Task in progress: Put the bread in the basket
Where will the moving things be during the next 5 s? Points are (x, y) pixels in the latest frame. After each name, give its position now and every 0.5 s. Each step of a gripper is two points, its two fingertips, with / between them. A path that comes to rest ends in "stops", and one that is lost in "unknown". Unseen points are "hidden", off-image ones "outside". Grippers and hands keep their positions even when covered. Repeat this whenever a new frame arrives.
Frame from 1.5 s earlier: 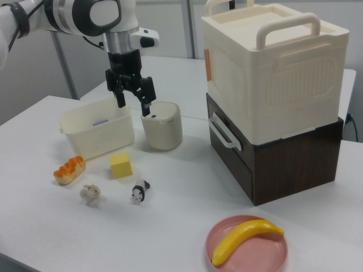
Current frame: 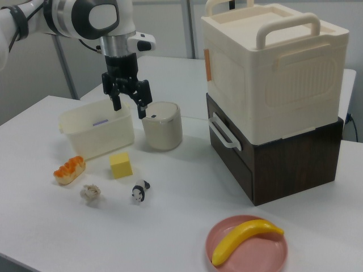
gripper: (142, 117)/(119, 110) (131, 125)/(107, 119) (97, 134)/(73, 130) (72, 157)/(51, 153) (63, 180)/(44, 177) (70, 180)/(52, 177) (66, 173)/(54, 170) (49, 162)/(49, 162) (54, 144)/(48, 144) (74, 165)/(52, 167) (73, 177)/(58, 179)

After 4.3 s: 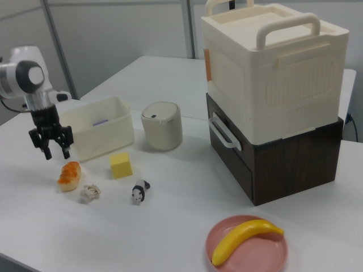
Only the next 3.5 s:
orange bread loaf: (69, 176) (67, 176) (66, 163) (66, 124) (70, 109) (78, 121) (84, 130) hidden
gripper: (67, 158)/(51, 159) (76, 174)/(56, 175) (66, 175)/(60, 176) (51, 126)/(48, 125) (80, 102)/(78, 101) (89, 105)/(81, 94) (84, 105)/(68, 99) (110, 104)/(90, 98)

